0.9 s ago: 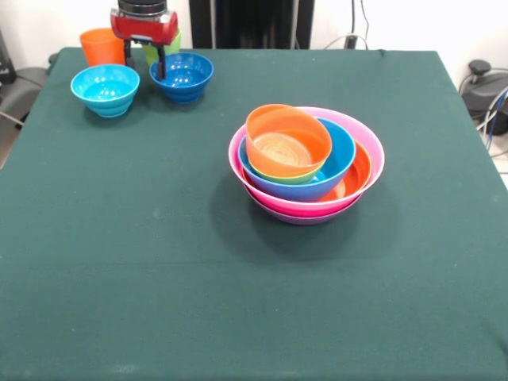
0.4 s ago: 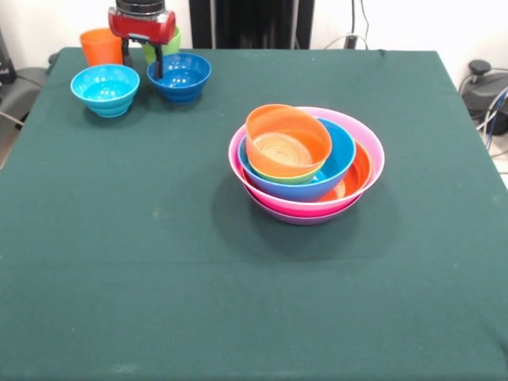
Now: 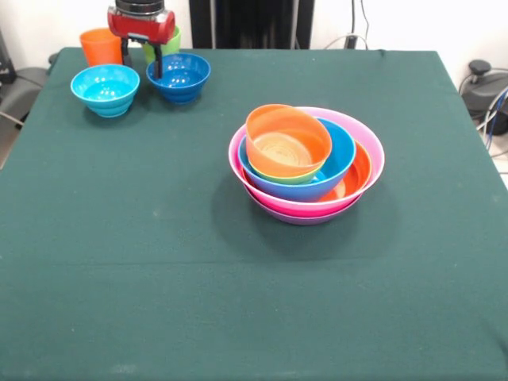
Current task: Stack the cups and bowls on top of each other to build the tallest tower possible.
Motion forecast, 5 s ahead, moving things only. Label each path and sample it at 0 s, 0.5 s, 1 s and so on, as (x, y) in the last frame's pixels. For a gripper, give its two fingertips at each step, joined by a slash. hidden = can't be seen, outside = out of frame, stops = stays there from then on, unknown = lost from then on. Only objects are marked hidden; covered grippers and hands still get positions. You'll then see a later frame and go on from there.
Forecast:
dark blue bowl: (179, 77) (177, 78) (176, 78) (168, 79) (161, 79) (150, 77) (134, 59) (136, 63) (169, 59) (177, 40) (176, 32)
light blue bowl: (106, 90) (105, 92) (104, 93) (101, 94) (97, 94) (89, 94) (85, 95) (91, 100) (101, 99) stops
gripper: (156, 78)/(135, 74) (153, 79)/(131, 74) (152, 79)/(130, 74) (139, 77)/(139, 77) (138, 77)/(138, 77) (122, 65)/(122, 65) (106, 46)/(106, 46) (102, 51)/(102, 51) (147, 44)/(147, 44) (145, 22)/(145, 22) (145, 13)/(145, 13)

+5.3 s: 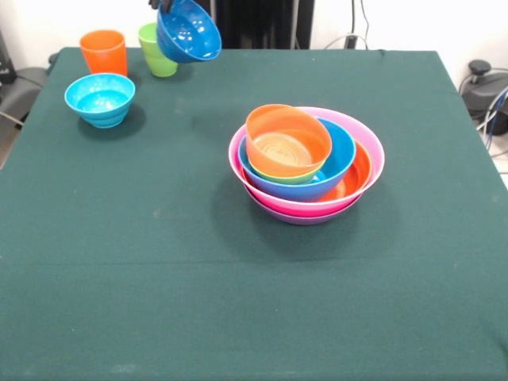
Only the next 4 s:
dark blue bowl: (188, 30) (189, 28) (189, 23) (170, 15) (136, 16) (137, 16) (150, 11) (124, 6) (113, 0)
gripper: (165, 11)/(165, 11) (165, 6)/(165, 6) (166, 1)/(166, 1) outside outside outside outside outside outside

